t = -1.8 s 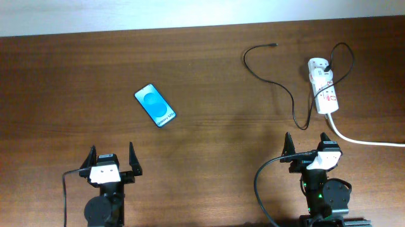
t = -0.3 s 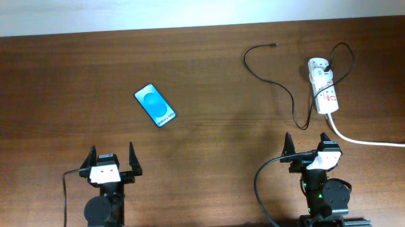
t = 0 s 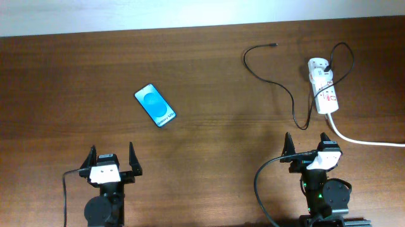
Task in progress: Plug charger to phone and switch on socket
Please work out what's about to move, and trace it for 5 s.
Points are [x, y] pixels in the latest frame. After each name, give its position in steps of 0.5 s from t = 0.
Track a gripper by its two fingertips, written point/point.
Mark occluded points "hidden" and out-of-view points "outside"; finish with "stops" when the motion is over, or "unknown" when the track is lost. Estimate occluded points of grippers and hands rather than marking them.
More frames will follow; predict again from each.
blue-screen smartphone: [155, 105] [155, 105] [155, 105] [155, 105] [155, 105] [155, 105] [155, 105] [155, 105] [153, 106] [155, 112] [171, 110]
robot's left gripper: [95, 149]/[129, 144] [95, 149]/[129, 144] [95, 149]/[129, 144] [97, 148]/[132, 144] [94, 125]/[130, 122] [122, 85]/[155, 88] [126, 80]/[156, 68] [143, 109]/[166, 95] [140, 113]/[161, 98] [147, 115]/[164, 103] [165, 113]/[181, 101]
robot's right gripper: [288, 134]/[321, 134] [288, 134]/[321, 134] [288, 134]/[321, 134] [288, 134]/[321, 134] [288, 134]/[321, 134] [288, 134]/[321, 134] [288, 134]/[321, 134] [288, 134]/[321, 134] [288, 134]/[321, 134] [288, 134]/[321, 134] [272, 139]/[296, 135]

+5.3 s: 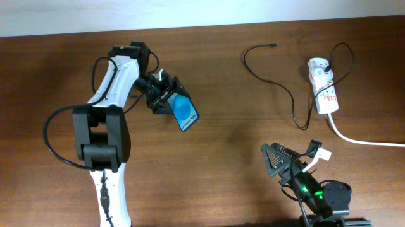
blue-screen smartphone: [179, 107] [183, 106] [184, 106] [183, 106] [184, 105] [183, 103] [175, 109] [173, 104] [165, 102] stops
black charging cable: [299, 84] [299, 84] [299, 84] [299, 84] [299, 84] [299, 84] [299, 84] [299, 84] [299, 84] [299, 87] [299, 97]
robot's left gripper: [175, 112]/[190, 97] [180, 110]/[193, 94] [180, 109]/[193, 94] [181, 109]/[194, 94] [142, 91]/[158, 75] [144, 115]/[150, 97] [169, 113]/[171, 97] [179, 103]/[179, 103] [163, 99]/[163, 99] [168, 100]/[169, 100] [167, 100]/[167, 100]
robot's right gripper: [264, 146]/[273, 145] [222, 129]/[242, 129] [182, 114]/[198, 112] [186, 107]/[191, 107] [197, 104]/[198, 104] [193, 104]/[193, 104] [183, 113]/[183, 113] [182, 108]/[181, 110] [211, 91]/[228, 100] [232, 59]/[252, 61] [247, 125]/[249, 124]

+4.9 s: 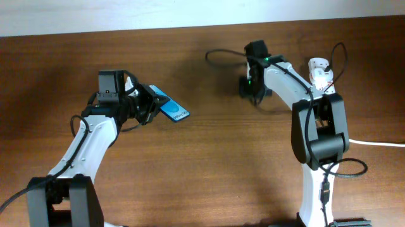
blue-screen smartphone: [168, 103] [168, 103] [169, 100] [172, 93] [180, 84] [184, 85] [185, 87] [185, 88] [190, 91] [186, 90] [187, 88]
black charging cable: [301, 95] [292, 106] [293, 106] [295, 106] [282, 120] [274, 120] stops
robot's left gripper: [167, 100]/[167, 100] [167, 100]/[167, 100] [169, 100]/[169, 100] [174, 95]/[174, 94] [190, 78]/[190, 78] [192, 80]/[192, 79] [193, 83]/[193, 82] [193, 84]/[193, 84] [198, 87]/[198, 87] [194, 85]/[194, 85] [194, 84]/[194, 83]
robot's right gripper: [247, 97]/[249, 97] [234, 115]/[259, 120] [224, 104]/[237, 113] [232, 119]/[233, 119] [215, 147]/[215, 146] [200, 145]/[200, 145] [195, 147]/[195, 147] [198, 151]/[199, 151] stops

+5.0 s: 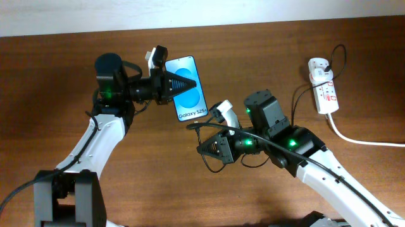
blue-screen smartphone: [187, 88] [187, 88] [187, 88] [186, 88] [187, 88] [192, 89] [195, 88] [202, 93] [204, 104] [201, 112] [196, 118]
robot's left gripper: [194, 84]/[194, 83] [194, 83]/[194, 83] [194, 83]/[194, 83] [194, 83]/[194, 83] [196, 85]/[195, 85] [201, 89]/[201, 89] [201, 80]/[201, 80] [213, 83]/[213, 83] [209, 102]/[210, 102] [205, 110]/[207, 108] [199, 116]/[208, 111]
robot's right gripper: [199, 150]/[199, 150] [197, 149]/[197, 148] [196, 148]/[196, 148] [195, 147]/[195, 147] [196, 146]/[196, 146] [199, 144]/[207, 139] [198, 128]/[198, 128] [190, 143]/[218, 129] [222, 134]/[254, 119] [211, 134]/[243, 123] [210, 134]/[242, 123]

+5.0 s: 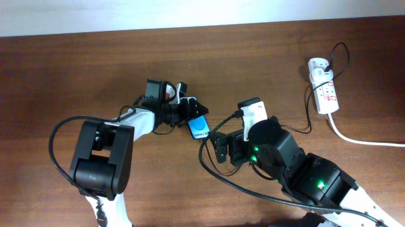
robot's left gripper: [199, 116]/[208, 111] [195, 122]/[211, 116] [147, 125]/[171, 113] [69, 142]/[107, 128] [59, 198]/[99, 178] [58, 197]/[99, 178] [50, 216]/[90, 196] [51, 219]/[90, 200] [49, 226]/[88, 206] [27, 199]/[66, 180] [86, 152]/[112, 138]
robot's right gripper: [210, 134]/[242, 123] [212, 132]/[245, 122] [228, 120]/[262, 116] [291, 61]/[331, 69] [337, 81]/[337, 81] [332, 77]/[332, 77] [330, 83]/[330, 83] [329, 83]/[329, 83] [328, 84]/[328, 84] [386, 50]/[386, 50] [390, 53]/[390, 53]

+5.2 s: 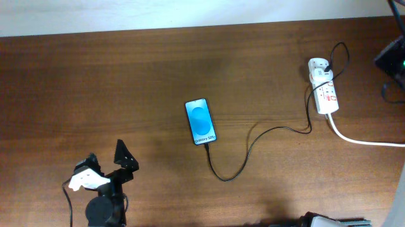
robot's left gripper: [93, 155]/[119, 141] [94, 156]/[120, 142] [94, 156]/[120, 142] [94, 156]/[120, 142] [94, 156]/[120, 142] [94, 156]/[120, 142] [93, 153]/[121, 141] [107, 145]/[143, 147] stops
robot's right gripper: [394, 52]/[395, 52] [382, 80]/outside [340, 129]/[388, 137] [297, 127]/[332, 127] [293, 133]/[325, 136] stops

